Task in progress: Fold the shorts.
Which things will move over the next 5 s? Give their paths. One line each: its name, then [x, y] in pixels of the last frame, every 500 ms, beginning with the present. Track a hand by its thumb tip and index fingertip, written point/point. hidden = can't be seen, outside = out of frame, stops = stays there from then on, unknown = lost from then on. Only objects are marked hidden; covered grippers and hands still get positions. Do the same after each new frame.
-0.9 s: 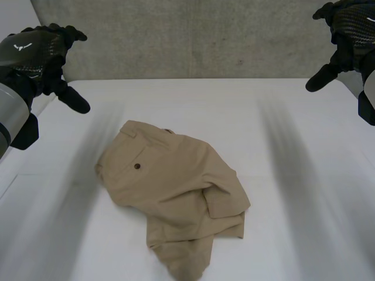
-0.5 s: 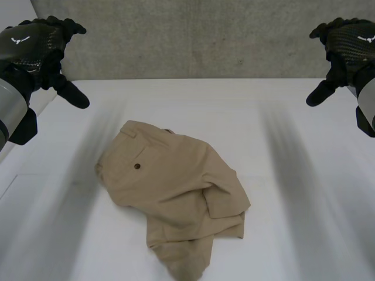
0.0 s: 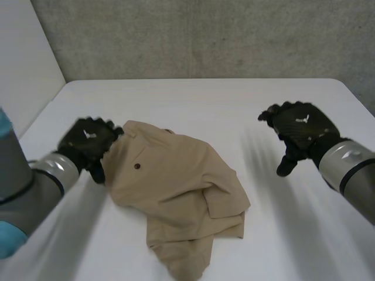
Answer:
khaki shorts: [173, 187] [157, 188] [130, 142] [148, 150] [165, 157] [182, 162] [170, 123] [171, 142] [175, 166] [175, 166] [171, 163]
left black-gloved robot hand: [101, 181]/[122, 131] [88, 146]/[90, 121] [179, 108]/[195, 73] [160, 121]/[174, 91] [142, 133]/[153, 109] [124, 142]/[132, 124] [117, 125]/[127, 99] [119, 169]/[132, 128] [102, 189]/[109, 144] [124, 201]/[129, 175] [124, 170]/[126, 153]
right black-gloved robot hand: [280, 173]/[260, 118] [277, 187]/[257, 135] [285, 182]/[269, 129] [260, 164]/[247, 123] [234, 147]/[224, 118] [210, 126]/[203, 109] [226, 102]/[217, 79] [252, 152]/[233, 114] [272, 187]/[248, 137] [266, 210]/[248, 170] [263, 176]/[253, 161]

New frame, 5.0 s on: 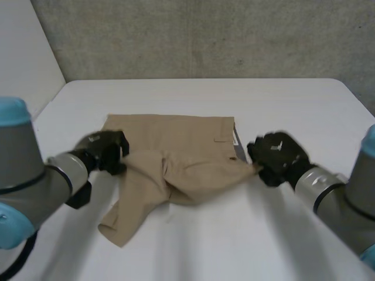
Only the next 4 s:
khaki shorts: [171, 163] [194, 171] [197, 67] [198, 107] [201, 131] [205, 140] [209, 148] stops
left black-gloved robot hand: [124, 170]/[126, 153] [103, 145]/[108, 132] outside [119, 144]/[125, 126] [132, 132]/[138, 114] [147, 118]/[154, 100] [161, 114]/[168, 93] [167, 152]/[175, 119] [171, 182]/[180, 140]
right black-gloved robot hand: [263, 176]/[253, 161] [288, 145]/[276, 129] outside [265, 139]/[255, 124] [274, 138]/[266, 121] [286, 137]/[279, 118] [295, 140]/[288, 117] [295, 161]/[284, 126] [295, 178]/[281, 134]

